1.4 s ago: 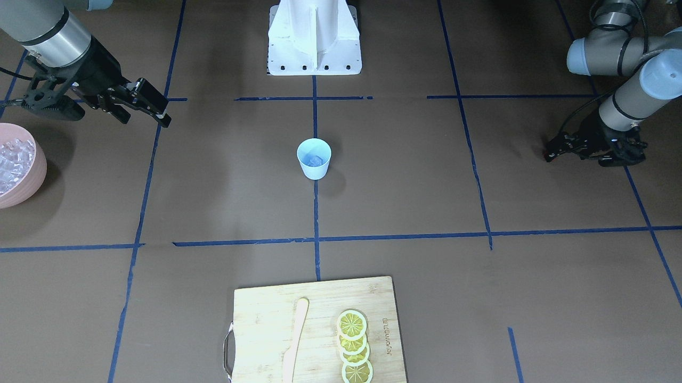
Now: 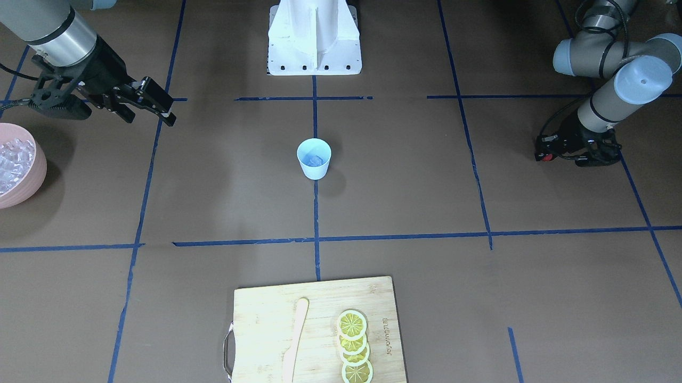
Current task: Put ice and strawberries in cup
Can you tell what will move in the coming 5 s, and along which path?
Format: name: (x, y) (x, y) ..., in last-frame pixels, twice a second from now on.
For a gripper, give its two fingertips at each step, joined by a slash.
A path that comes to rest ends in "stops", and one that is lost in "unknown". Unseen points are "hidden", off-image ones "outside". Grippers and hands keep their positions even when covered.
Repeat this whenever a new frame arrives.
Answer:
red strawberry: (548, 156) (474, 156) (379, 156) (329, 155) (325, 154) (320, 155) (315, 162) stops
left gripper: (176, 117)/(172, 126) (173, 116)/(169, 124) (169, 115)/(165, 122) (167, 114)/(162, 122) (165, 115)/(161, 123) (163, 115)/(158, 124) (157, 117)/(153, 125) outside outside outside outside
right gripper: (539, 160)/(543, 153) (466, 160)/(469, 153) (371, 160)/(374, 152) (320, 159)/(324, 152) (318, 157)/(322, 151) (314, 156)/(319, 149) (310, 153)/(310, 145) (376, 146)/(376, 137) (495, 135)/(495, 126) (605, 126)/(606, 115) outside

